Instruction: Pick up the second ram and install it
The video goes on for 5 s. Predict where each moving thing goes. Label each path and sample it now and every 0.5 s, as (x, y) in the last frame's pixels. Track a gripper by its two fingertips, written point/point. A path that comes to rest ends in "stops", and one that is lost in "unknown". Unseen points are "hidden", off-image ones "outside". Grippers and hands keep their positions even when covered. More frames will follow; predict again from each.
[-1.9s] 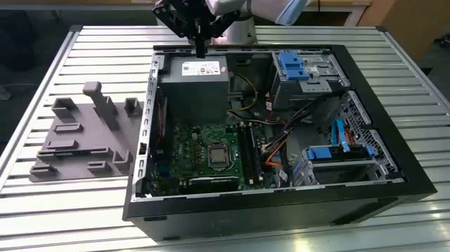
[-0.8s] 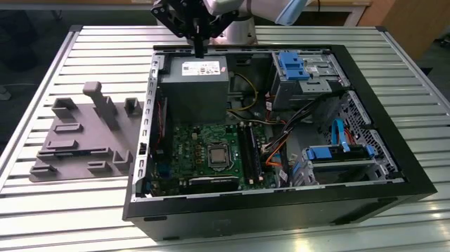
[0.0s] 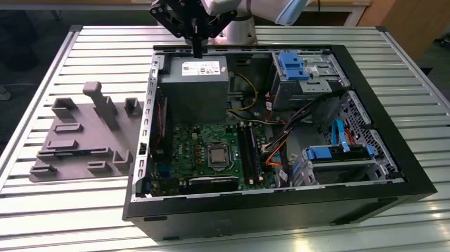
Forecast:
gripper: (200, 61)/(200, 61) (199, 61)/(198, 61) (198, 61)/(198, 61) (197, 61)/(197, 61) (196, 61)/(196, 61) (196, 62)/(195, 62) (195, 62)/(194, 62) (194, 62)/(194, 62) (193, 62)/(192, 62) stops

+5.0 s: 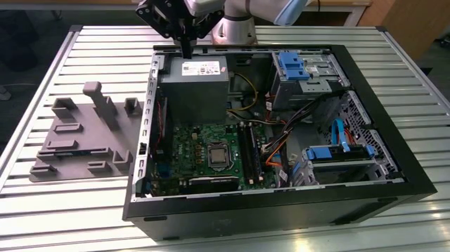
gripper: (190, 62)/(189, 62) (188, 62)/(187, 62) (185, 62)/(185, 62) (183, 62)/(183, 62) (181, 62)/(181, 62) (179, 62)/(179, 62) (178, 63)/(177, 62) (176, 63)/(176, 63) (175, 63)/(174, 63) stops

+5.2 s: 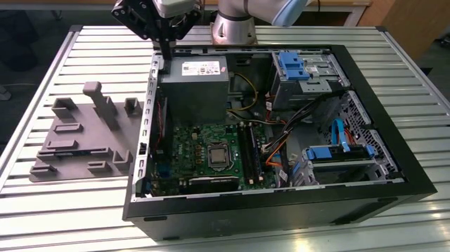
gripper: (171, 63)/(170, 63) (169, 63)/(169, 63) (167, 63)/(167, 63) (166, 63)/(166, 63) (165, 63)/(165, 63) (164, 63)/(163, 63) (162, 63)/(162, 63) (161, 63)/(161, 63) (160, 64)/(159, 64) stops

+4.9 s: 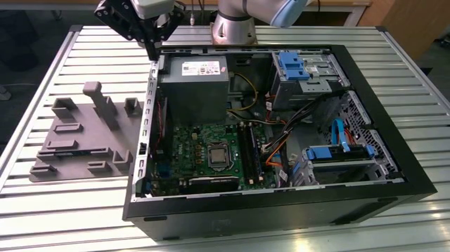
gripper: (157, 64)/(157, 64) (156, 64)/(156, 64) (155, 64)/(154, 64) (153, 64)/(153, 64) (151, 64)/(151, 64) (150, 64)/(150, 64) (148, 64)/(148, 64) (146, 64)/(146, 64) (144, 64)/(144, 64) stops

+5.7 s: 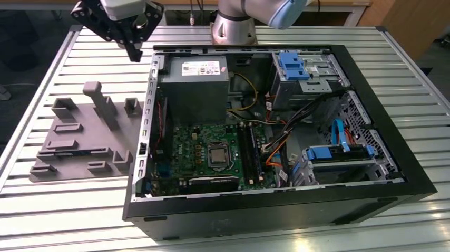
gripper: (139, 65)/(139, 65) (138, 65)/(138, 65) (137, 65)/(137, 65) (135, 65)/(135, 65) (133, 65)/(133, 65) (131, 65)/(131, 65) (130, 65)/(129, 65) (128, 65)/(128, 65) (127, 65)/(126, 65) stops

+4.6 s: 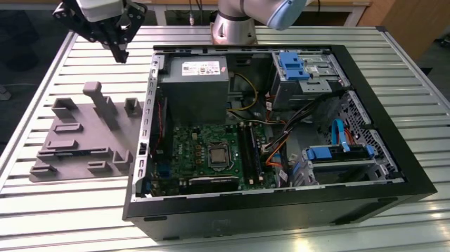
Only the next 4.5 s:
gripper: (125, 65)/(125, 65) (123, 65)/(123, 65) (121, 66)/(121, 66) (119, 66)/(119, 66) (118, 66)/(117, 66) (116, 66)/(115, 66) (114, 66)/(114, 66) (112, 66)/(112, 66) stops

